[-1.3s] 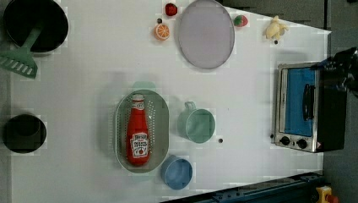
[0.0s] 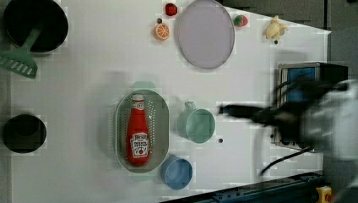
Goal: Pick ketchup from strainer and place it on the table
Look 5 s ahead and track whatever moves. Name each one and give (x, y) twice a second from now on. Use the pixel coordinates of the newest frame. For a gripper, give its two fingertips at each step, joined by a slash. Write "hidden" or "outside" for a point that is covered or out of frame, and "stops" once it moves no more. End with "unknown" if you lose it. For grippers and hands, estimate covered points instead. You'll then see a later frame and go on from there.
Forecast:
red ketchup bottle: (138, 134) (138, 134) (138, 134) (138, 134) (138, 132) (138, 133) (159, 126) (183, 117) (208, 108) (258, 89) (281, 84)
black robot gripper: (219, 109)/(224, 111) (165, 138)/(178, 140) (134, 143)/(154, 144) (128, 143)/(149, 143) (125, 140)/(147, 141) (127, 140)/(147, 140) (148, 132)/(168, 131) (172, 122)/(191, 122) (195, 112)/(214, 112) (247, 88)/(267, 97) (273, 80)/(292, 94)

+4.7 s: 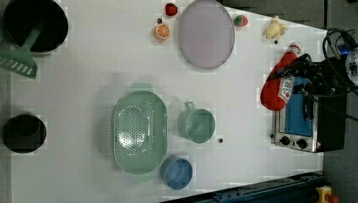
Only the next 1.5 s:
red ketchup bottle: (281, 80) (274, 88) (258, 96) (242, 104)
black robot gripper: (270, 77)/(291, 90) (267, 84)/(285, 97) (253, 91)/(270, 105) (239, 98)/(254, 113)

